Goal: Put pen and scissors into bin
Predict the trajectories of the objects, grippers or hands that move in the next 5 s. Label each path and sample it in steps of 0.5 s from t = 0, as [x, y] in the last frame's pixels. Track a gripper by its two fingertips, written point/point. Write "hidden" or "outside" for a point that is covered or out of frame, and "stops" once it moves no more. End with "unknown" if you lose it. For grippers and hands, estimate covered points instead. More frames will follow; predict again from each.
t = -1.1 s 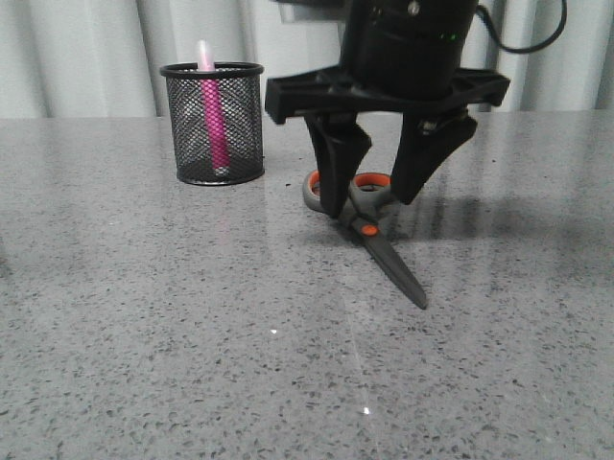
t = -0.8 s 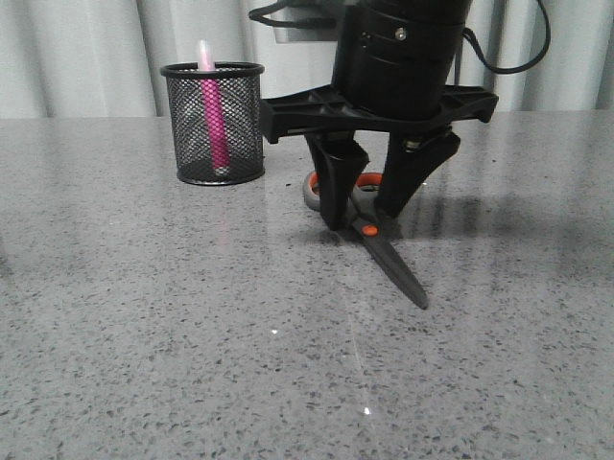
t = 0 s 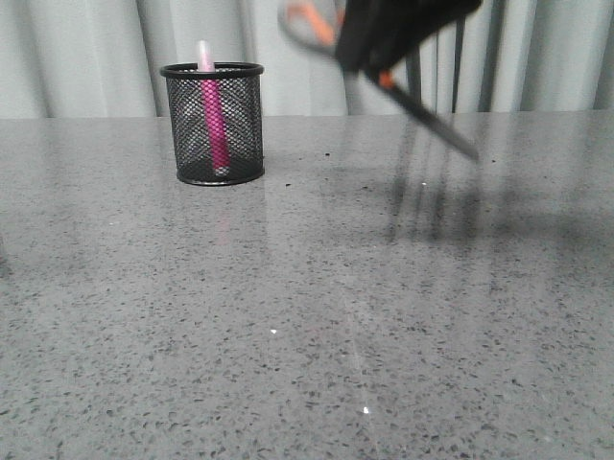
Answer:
grey and orange scissors: [372, 70] [298, 5] [208, 21] [210, 56] [211, 77] stops
black robot gripper: [349, 71]/[374, 73] outside outside outside [200, 56]/[209, 48] outside outside outside outside outside outside

